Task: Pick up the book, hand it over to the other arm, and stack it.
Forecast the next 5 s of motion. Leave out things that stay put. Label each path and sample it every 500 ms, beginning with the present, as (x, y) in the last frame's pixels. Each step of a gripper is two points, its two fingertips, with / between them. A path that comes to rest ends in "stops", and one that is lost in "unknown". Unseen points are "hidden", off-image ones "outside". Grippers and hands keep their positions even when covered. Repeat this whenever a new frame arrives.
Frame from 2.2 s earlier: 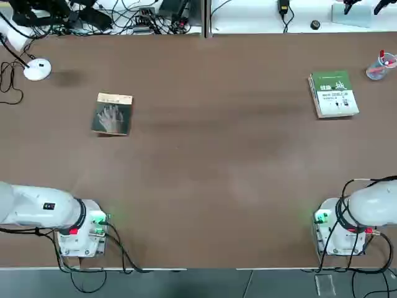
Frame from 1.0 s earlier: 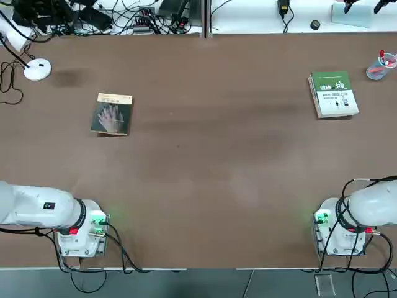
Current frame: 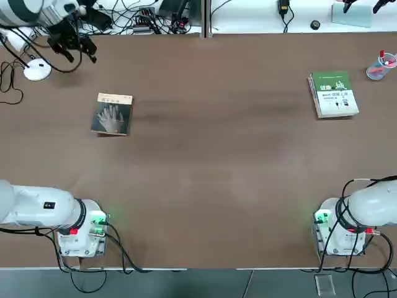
left gripper: (72, 61)/(95, 61) (77, 74)/(96, 75) (76, 83)/(93, 83) (78, 90)/(93, 90) (81, 96)/(95, 95) (85, 101)/(98, 101) (90, 107)/(101, 107) (93, 110)/(103, 111) stops

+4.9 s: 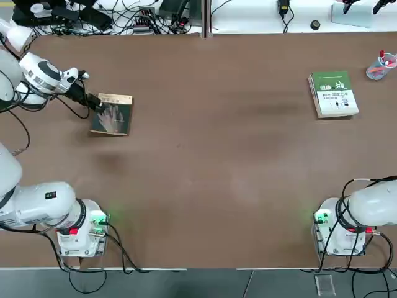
left gripper: (95, 111)/(104, 112) (96, 110)/(105, 110) (98, 110)/(107, 109) (99, 110)/(107, 108) (100, 110)/(109, 109) (103, 111)/(111, 109) (106, 111)/(111, 109) (109, 110)/(112, 109) (109, 110)/(111, 109) (109, 109)/(111, 108) (108, 107)/(110, 106)

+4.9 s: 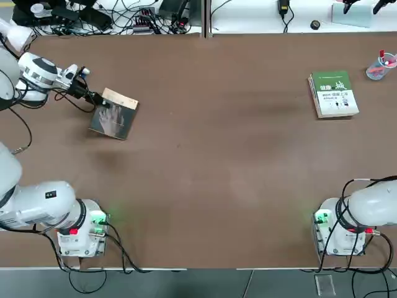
dark book with hand on cover: (114, 114) (114, 112) (117, 100) (128, 82) (147, 60) (169, 43) (197, 37) (219, 38) (234, 39) (248, 45) (257, 50)
left gripper: (108, 107)/(110, 106) (108, 104)/(110, 103) (110, 92)/(112, 91) (122, 73)/(123, 72) (140, 49)/(141, 48) (162, 31)/(163, 30) (188, 26)/(189, 25) (209, 28)/(210, 27) (223, 29)/(224, 28) (236, 35)/(237, 33) (246, 41)/(247, 40)
right gripper: (344, 14)/(374, 14) (344, 14)/(374, 14) (342, 17)/(370, 18) (337, 22)/(365, 25) (334, 29)/(361, 33) (330, 31)/(356, 36) (327, 32)/(353, 38) (323, 34)/(346, 42) (323, 33)/(340, 44) (323, 27)/(334, 43) (321, 29)/(327, 46)

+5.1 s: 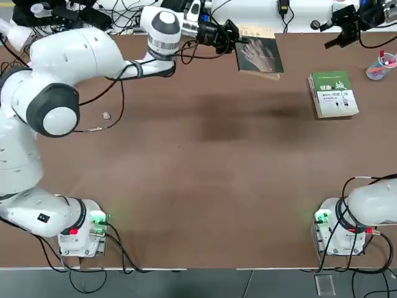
dark book with hand on cover: (259, 51) (265, 56) (269, 59) (272, 59) (274, 61) stops
left gripper: (247, 42)/(249, 41) (254, 47)/(255, 46) (258, 50)/(259, 48) (260, 51)/(261, 49) (263, 52)/(264, 51) stops
right gripper: (320, 29)/(325, 47) (321, 37)/(321, 53) (321, 41)/(318, 58) (317, 44)/(313, 61) (311, 49)/(306, 65) (309, 51)/(303, 68) (307, 45)/(301, 65) (304, 43)/(297, 63) (298, 44)/(292, 65) (295, 45)/(290, 65) (288, 49)/(286, 63)

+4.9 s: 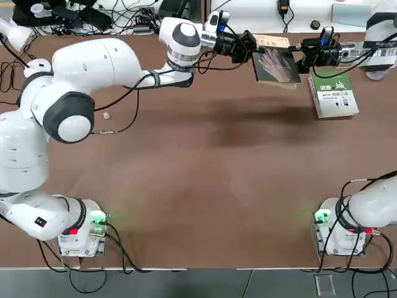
dark book with hand on cover: (275, 61) (276, 60) (277, 58) (279, 58) (290, 55) (313, 64) (329, 73) (338, 82) (345, 89) (352, 91) (353, 90)
left gripper: (264, 52)/(265, 51) (264, 52)/(265, 50) (264, 52)/(265, 50) (264, 53)/(266, 48) (258, 54)/(266, 41) (246, 46)/(258, 32) (222, 39)/(238, 26) (186, 35)/(205, 26) (147, 34)/(169, 29) (108, 35)/(133, 31) (83, 35)/(109, 32)
right gripper: (288, 48)/(287, 64) (284, 53)/(285, 58) (284, 53)/(285, 55) (286, 52)/(287, 53) (298, 48)/(300, 50) (321, 54)/(322, 56) (336, 63)/(337, 65) (344, 71)/(345, 73) (351, 77)/(353, 79) (358, 80)/(360, 82) (360, 79)/(361, 81)

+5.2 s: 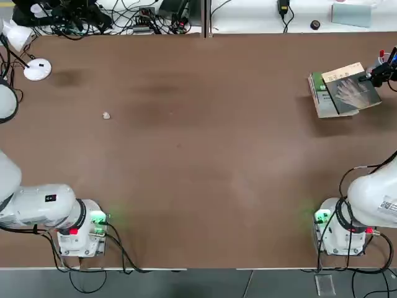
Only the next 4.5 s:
dark book with hand on cover: (352, 89) (354, 88) (354, 88) (351, 88) (349, 89) (347, 89) (344, 89) (342, 88) (339, 87) (337, 87)
left gripper: (77, 35)/(103, 33) (68, 37)/(94, 37) (64, 37)/(91, 39) (58, 37)/(85, 39) (53, 36)/(79, 39) (49, 38)/(75, 40) (47, 40)/(73, 43) (45, 42)/(71, 45) (44, 44)/(70, 47) (43, 46)/(70, 49)
right gripper: (359, 79)/(360, 81) (362, 79)/(363, 81) (361, 79)/(362, 81) (359, 80)/(360, 82) (357, 81)/(358, 83) (355, 82)/(356, 83) (352, 82)/(353, 84) (350, 81)/(351, 83) (347, 81)/(349, 83) (345, 81)/(347, 83)

